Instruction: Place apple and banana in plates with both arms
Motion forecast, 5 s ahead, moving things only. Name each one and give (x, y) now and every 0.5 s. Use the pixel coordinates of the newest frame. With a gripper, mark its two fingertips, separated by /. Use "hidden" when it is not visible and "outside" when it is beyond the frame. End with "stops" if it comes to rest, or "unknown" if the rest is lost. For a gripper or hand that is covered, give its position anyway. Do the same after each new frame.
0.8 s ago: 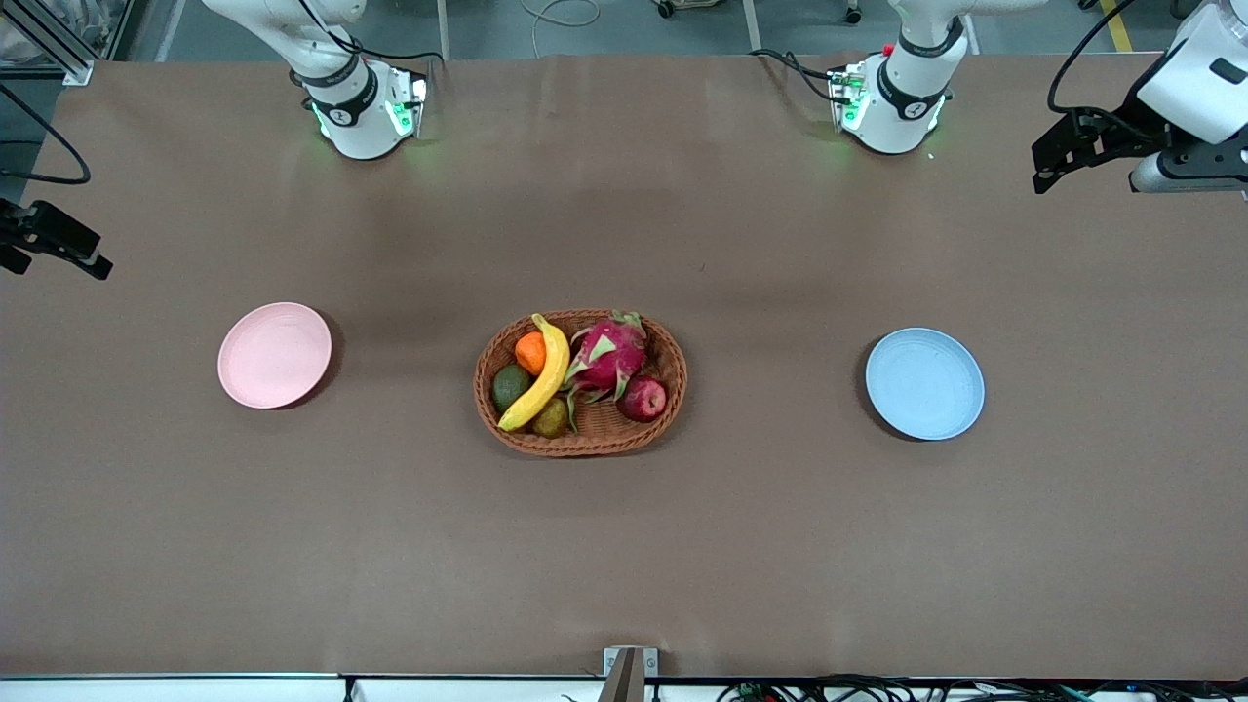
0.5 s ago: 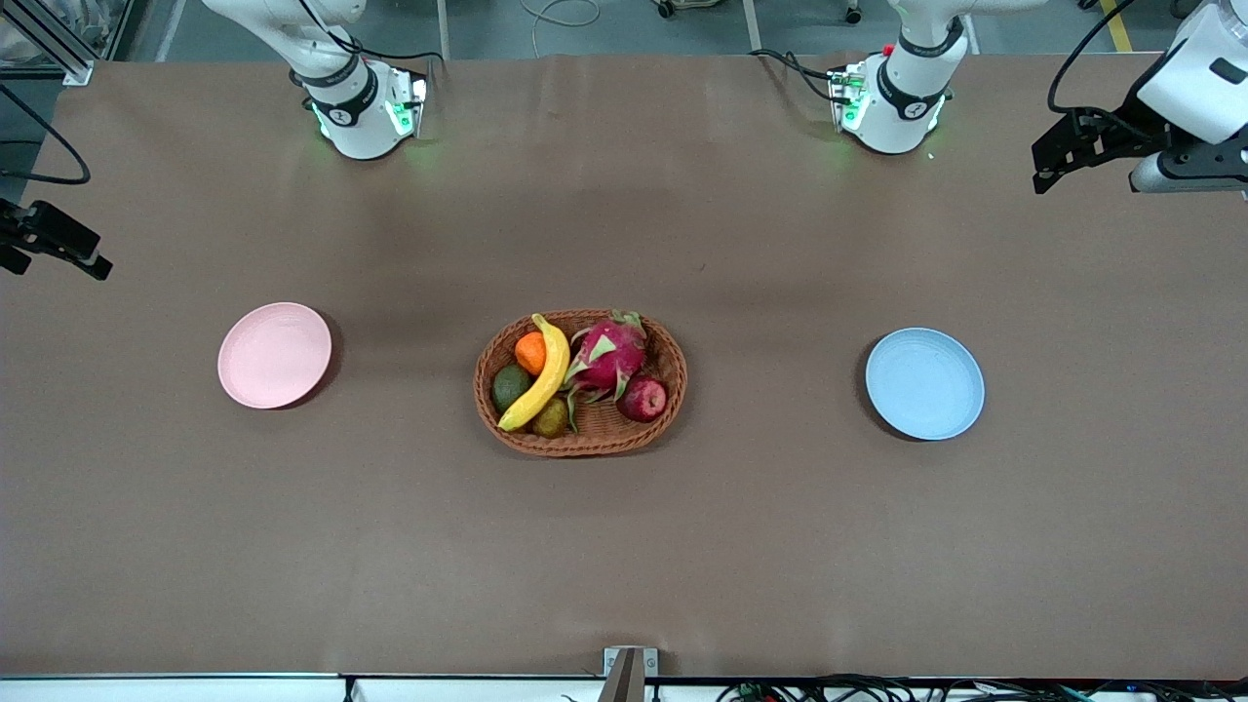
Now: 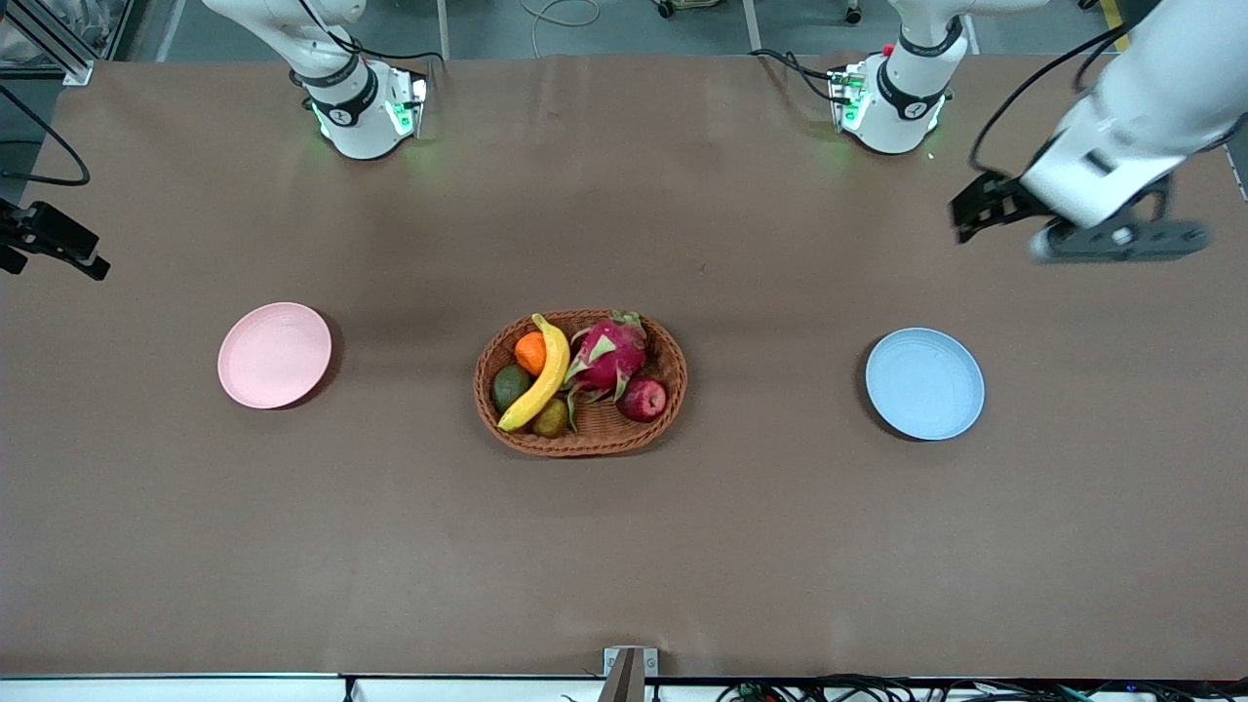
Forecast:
yellow banana: (544, 376) (544, 376) (544, 376) (544, 376) (544, 376) (544, 376) (545, 376) (546, 377) (545, 380) (542, 384) (497, 381)
dark red apple: (643, 400) (643, 400) (643, 400) (643, 400) (643, 400) (648, 399) (713, 397) (824, 399) (898, 402) (914, 398) (923, 398)
robot's left gripper: (958, 239)/(1040, 237) (763, 328)/(828, 315) (665, 389)/(715, 364) (631, 406)/(670, 373) (619, 407)/(652, 373) (620, 409)/(646, 383) (676, 401)/(705, 370) (798, 396)/(836, 371) (903, 394)/(942, 375) (924, 397)/(960, 381) (909, 398)/(947, 383)
robot's right gripper: (24, 268)/(103, 274) (80, 281)/(157, 283) (282, 343)/(347, 347) (419, 373)/(475, 390) (482, 378)/(528, 406) (510, 370)/(549, 397) (515, 376)/(548, 399) (519, 378)/(549, 400) (522, 380)/(550, 400) (525, 384)/(546, 400) (495, 398)/(513, 410)

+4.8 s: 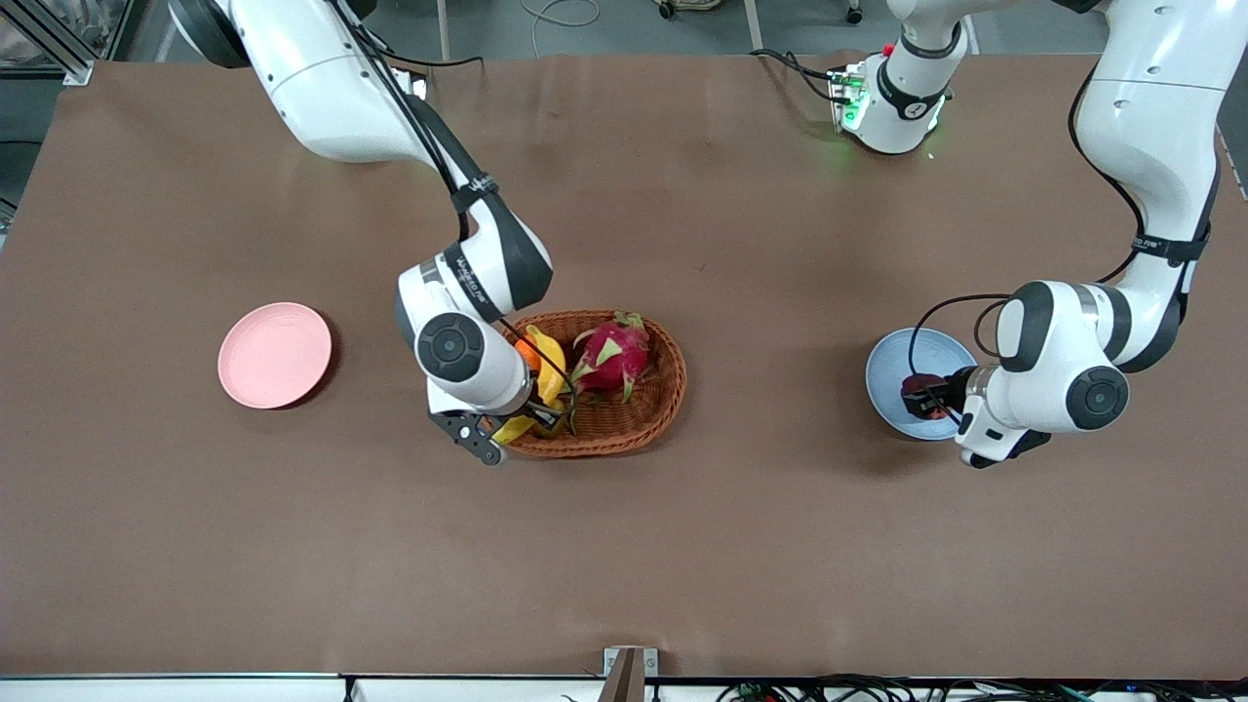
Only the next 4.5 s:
yellow banana: (540, 386) (426, 373) (312, 361) (249, 353) (266, 354) stops
robot's left gripper: (911, 397)/(946, 383) (914, 405)/(963, 385) (989, 372)/(1056, 354) (1038, 268)/(1123, 257) (1010, 225)/(1095, 219) (1016, 217)/(1103, 214) (1017, 216)/(1103, 214) (1018, 204)/(1103, 202) (1028, 200)/(1114, 196) (1040, 201)/(1126, 198)
robot's right gripper: (522, 397)/(539, 410) (401, 398)/(422, 407) (253, 387)/(275, 389) (246, 358)/(266, 358) (258, 355)/(278, 355) (196, 356)/(248, 358) (49, 332)/(125, 333) (2, 335)/(86, 337) outside/(73, 323) (19, 270)/(98, 276)

